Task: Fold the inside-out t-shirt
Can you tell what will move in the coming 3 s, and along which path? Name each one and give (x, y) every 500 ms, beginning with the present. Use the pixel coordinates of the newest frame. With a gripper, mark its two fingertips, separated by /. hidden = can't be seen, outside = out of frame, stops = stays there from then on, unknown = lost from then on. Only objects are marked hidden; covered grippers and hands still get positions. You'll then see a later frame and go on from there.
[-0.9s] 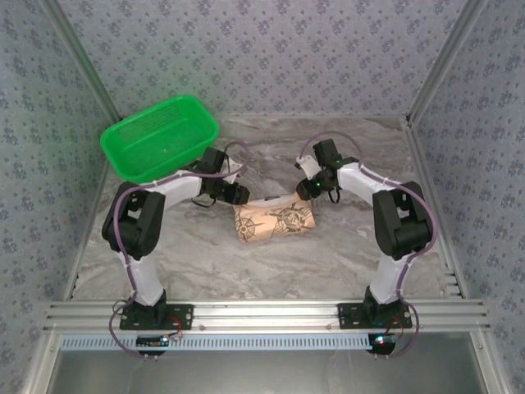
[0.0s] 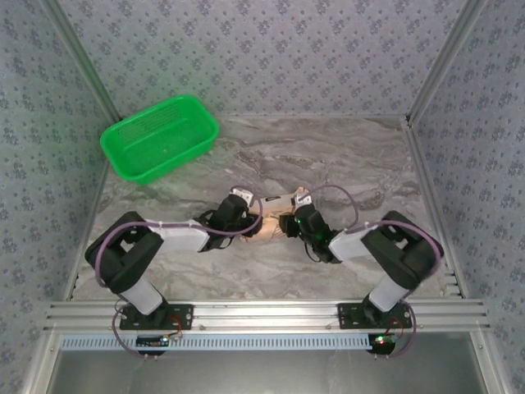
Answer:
robot's left gripper: (247, 216)/(258, 219) (233, 211)/(247, 215) (158, 193)/(189, 193) (164, 200)/(192, 205) (156, 190)/(183, 191) stops
robot's right gripper: (283, 216)/(292, 215) (282, 212)/(297, 208) (353, 175)/(383, 177) (355, 197)/(383, 199) (347, 188)/(375, 188) stops

